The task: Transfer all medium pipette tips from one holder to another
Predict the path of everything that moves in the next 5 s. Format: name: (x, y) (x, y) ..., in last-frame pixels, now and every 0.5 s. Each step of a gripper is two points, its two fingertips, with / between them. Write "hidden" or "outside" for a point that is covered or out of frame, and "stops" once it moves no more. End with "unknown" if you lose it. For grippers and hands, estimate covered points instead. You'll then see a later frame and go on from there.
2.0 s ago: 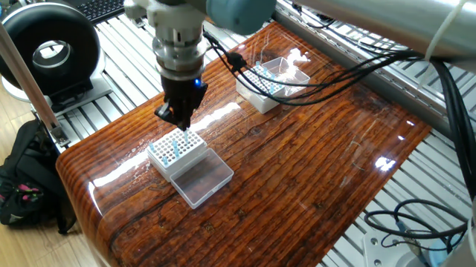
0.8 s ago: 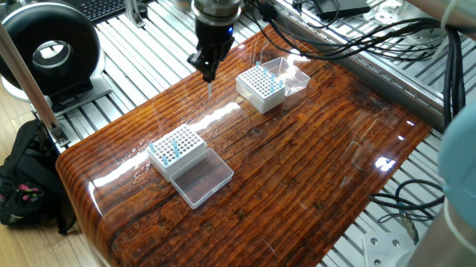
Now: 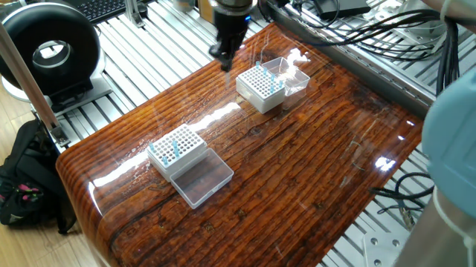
blue pipette tip: (228, 79) (239, 75) (261, 69) (261, 70) (261, 72) (262, 73) (262, 73) (263, 76) (262, 76) (262, 79) (262, 80)
gripper: (221, 73)/(222, 71) (246, 63)/(247, 62) (258, 62)/(259, 60) (259, 63)/(260, 62) (258, 64)/(259, 62) (258, 66)/(259, 64) (260, 69)/(261, 67) (260, 72)/(263, 66) (259, 73)/(262, 66) (256, 71)/(260, 64) (242, 72)/(246, 66)

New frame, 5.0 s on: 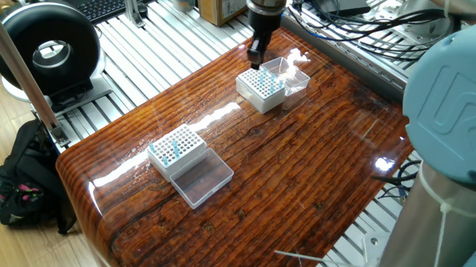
gripper: (231, 76)/(236, 70) (213, 90)/(218, 85) (211, 97)/(215, 95) (216, 105)/(219, 101) (192, 130)/(197, 123) (175, 139)/(183, 132) (170, 138)/(180, 130) (166, 139)/(177, 133) (166, 142)/(176, 136) (168, 145)/(178, 139) (170, 146)/(178, 141)

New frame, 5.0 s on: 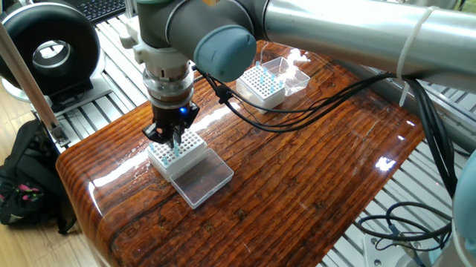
blue pipette tip: (175, 147) (175, 147) (176, 148) (174, 146) (174, 146) (172, 137) (172, 137) (189, 104) (205, 78) (226, 74) (236, 70)
gripper: (170, 146)/(178, 141) (172, 146)/(177, 143) (172, 145)/(176, 143) (170, 140)/(174, 138) (167, 129)/(171, 127) (171, 116)/(174, 114) (189, 89)/(191, 87) (203, 69)/(203, 69) (207, 69)/(208, 69) (218, 69)/(219, 68) (240, 58)/(240, 58)

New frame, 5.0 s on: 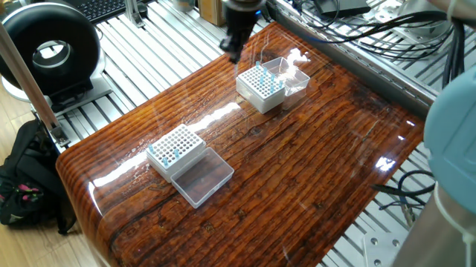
blue pipette tip: (236, 70) (242, 65) (254, 62) (254, 64) (255, 64) (256, 67) stops
gripper: (232, 63)/(232, 63) (246, 54)/(246, 54) (251, 52)/(251, 52) (253, 57)/(253, 57) (255, 60)/(255, 60) (256, 61)/(256, 61) (257, 61)/(257, 61) (257, 62)/(257, 61) (256, 64)/(258, 61) stops

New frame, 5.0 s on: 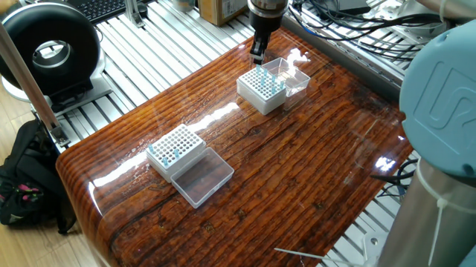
gripper: (256, 65)/(258, 61) (256, 66)/(258, 60) (256, 66)/(258, 60) (246, 71)/(249, 66) (223, 90)/(228, 85) (211, 105)/(214, 102) (217, 106)/(220, 102) (209, 117)/(213, 112) (189, 136)/(196, 128) (178, 151)/(187, 143) (172, 160)/(181, 152)

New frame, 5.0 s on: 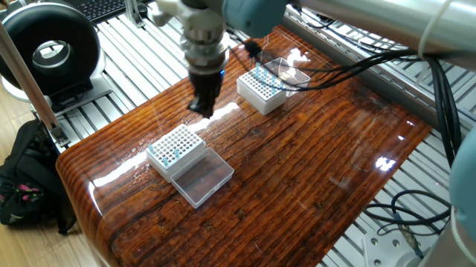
gripper: (172, 160)/(181, 152) (175, 158)/(184, 150) (175, 158)/(183, 150) (174, 157)/(182, 150) (173, 157)/(179, 152) (173, 157)/(177, 154) (173, 155)/(176, 152) (172, 149)/(175, 146) (170, 139)/(173, 137) (171, 121)/(172, 120) (190, 91)/(191, 89)

